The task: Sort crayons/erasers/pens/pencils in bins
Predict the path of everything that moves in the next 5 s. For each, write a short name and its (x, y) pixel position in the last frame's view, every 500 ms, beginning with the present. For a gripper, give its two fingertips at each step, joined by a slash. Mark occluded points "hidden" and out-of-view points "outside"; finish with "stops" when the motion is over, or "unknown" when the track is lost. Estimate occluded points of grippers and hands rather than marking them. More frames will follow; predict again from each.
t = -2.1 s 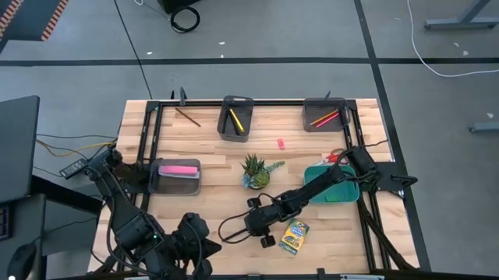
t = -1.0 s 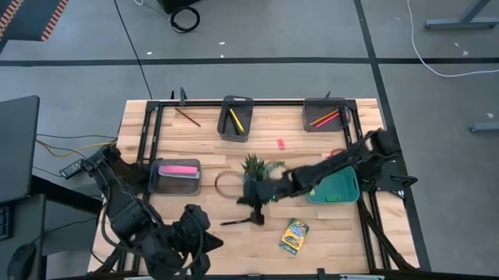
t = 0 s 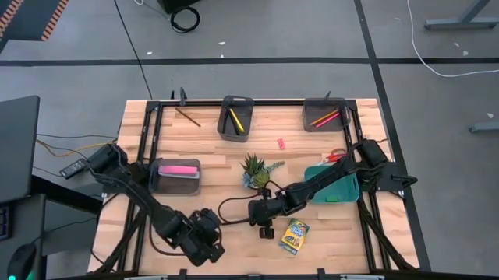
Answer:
black pen: (236, 222) (236, 222) (236, 222) (236, 222) (236, 222) (236, 222) (236, 222) (237, 222) (240, 226) (245, 224) (246, 223)
robot's left gripper: (221, 235)/(221, 236) (226, 223)/(227, 224) (230, 222)/(230, 223) (230, 223)/(230, 224) (229, 224)/(230, 225) (228, 226)/(228, 227) (231, 228)/(231, 229) (233, 225)/(233, 225) (227, 223)/(227, 224) (218, 224)/(218, 224) (225, 213)/(225, 213)
robot's right gripper: (253, 221)/(253, 215) (253, 223)/(253, 217) (251, 218)/(252, 212) (251, 218)/(252, 212) (251, 220)/(251, 214) (253, 222)/(252, 215) (251, 223)/(251, 215) (251, 225)/(251, 219) (254, 228)/(254, 226) (261, 223)/(261, 222) (267, 224)/(267, 219)

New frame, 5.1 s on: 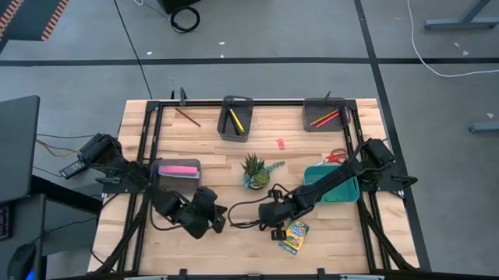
black pen: (246, 223) (244, 223) (242, 225) (239, 224) (237, 222) (235, 222) (235, 222) (246, 230) (251, 221) (246, 221) (241, 222)
robot's left gripper: (227, 209)/(227, 210) (228, 210)/(229, 210) (228, 210)/(228, 211) (219, 221)/(219, 222) (216, 216)/(217, 218) (217, 214)/(219, 217) (202, 223)/(204, 227) stops
robot's right gripper: (266, 223)/(266, 217) (264, 225)/(264, 220) (262, 230)/(262, 230) (260, 227)/(260, 227) (254, 228)/(254, 224) (254, 221)/(254, 213) (255, 230)/(255, 222) (253, 228)/(252, 222) (259, 221)/(255, 216) stops

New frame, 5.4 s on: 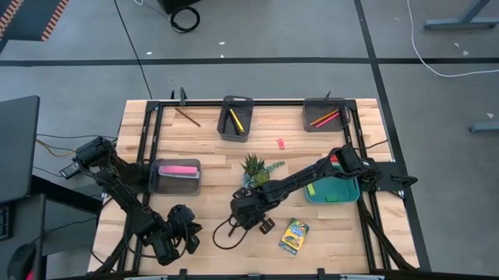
black pen: (237, 222) (238, 222) (237, 223) (238, 223) (237, 219) (239, 219) (239, 221) (240, 220) (240, 220) (244, 225) (249, 231)
robot's left gripper: (201, 227)/(202, 229) (202, 226)/(203, 227) (203, 223)/(204, 225) (203, 224)/(204, 225) (203, 224)/(204, 225) (206, 222)/(206, 223) (206, 224)/(207, 225) (209, 220)/(210, 221) stops
robot's right gripper: (249, 219)/(245, 214) (244, 210)/(241, 205) (249, 216)/(245, 211) (252, 217)/(252, 217) (250, 209)/(250, 209) (259, 218)/(257, 214) (251, 218)/(251, 215) (242, 210)/(242, 207) (245, 206)/(246, 203) (245, 210)/(247, 207) (251, 218)/(252, 215)

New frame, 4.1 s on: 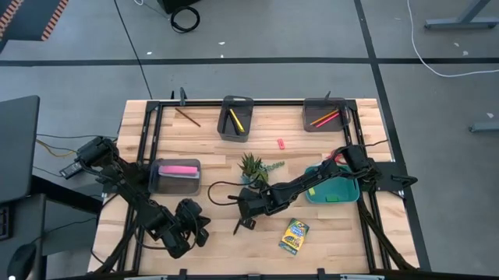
black pen: (240, 220) (245, 226) (250, 232) (254, 237) stops
robot's left gripper: (210, 220)/(211, 221) (210, 220)/(211, 221) (210, 221)/(211, 222) (218, 229)/(218, 231) (228, 230)/(230, 232) (239, 236)/(241, 238) (259, 245)/(260, 248) (260, 250)/(262, 253) (256, 249)/(257, 251) (250, 248)/(252, 253) (243, 243)/(246, 249)
robot's right gripper: (245, 206)/(247, 203) (246, 213)/(247, 210) (253, 220)/(254, 216) (262, 226)/(263, 223) stops

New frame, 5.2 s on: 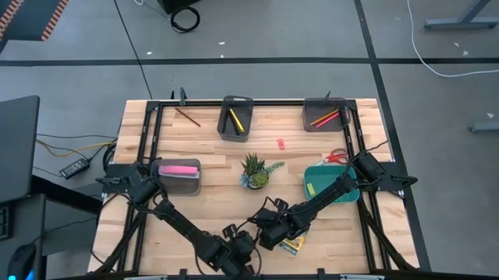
black pen: (257, 239) (257, 239) (259, 240) (262, 227) (266, 205) (258, 136) hidden (229, 124) stops
robot's left gripper: (250, 245)/(252, 251) (249, 241)/(251, 247) (248, 243)/(249, 244) (252, 245)/(253, 247) (253, 225)/(253, 227) (244, 150)/(245, 151) (229, 128)/(230, 129) (222, 120)/(228, 125) (207, 101)/(215, 107) (185, 114)/(192, 113) (192, 116)/(202, 112)
robot's right gripper: (264, 226)/(265, 223) (263, 226)/(265, 223) (263, 225)/(264, 222) (270, 198)/(272, 195) (294, 171)/(295, 168) (308, 174)/(308, 171) (305, 161)/(307, 157) (305, 137)/(307, 135) (304, 122)/(307, 121) (301, 123)/(303, 121) (300, 129)/(301, 126)

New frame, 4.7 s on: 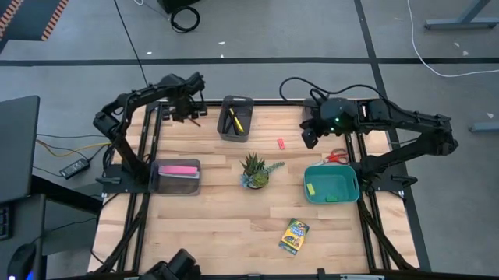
brown pencil: (188, 117) (188, 117) (188, 117) (188, 117) (189, 118) (189, 125) (206, 128) (210, 126) (214, 125) stops
robot's left gripper: (183, 122)/(192, 121) (190, 122)/(200, 118) (190, 123)/(200, 120) (192, 126)/(199, 124) (190, 129)/(191, 128) (189, 136)/(190, 136) (199, 142)/(199, 142) (206, 125)/(210, 124) (203, 118)/(211, 115) (213, 119)/(220, 117) (210, 120)/(217, 119)
robot's right gripper: (300, 126)/(302, 124) (300, 129)/(301, 126) (299, 131)/(301, 128) (299, 129)/(301, 127) (300, 126)/(302, 124) (300, 127)/(302, 124) (302, 121)/(303, 118) (300, 118)/(301, 115) (297, 112)/(299, 110) stops

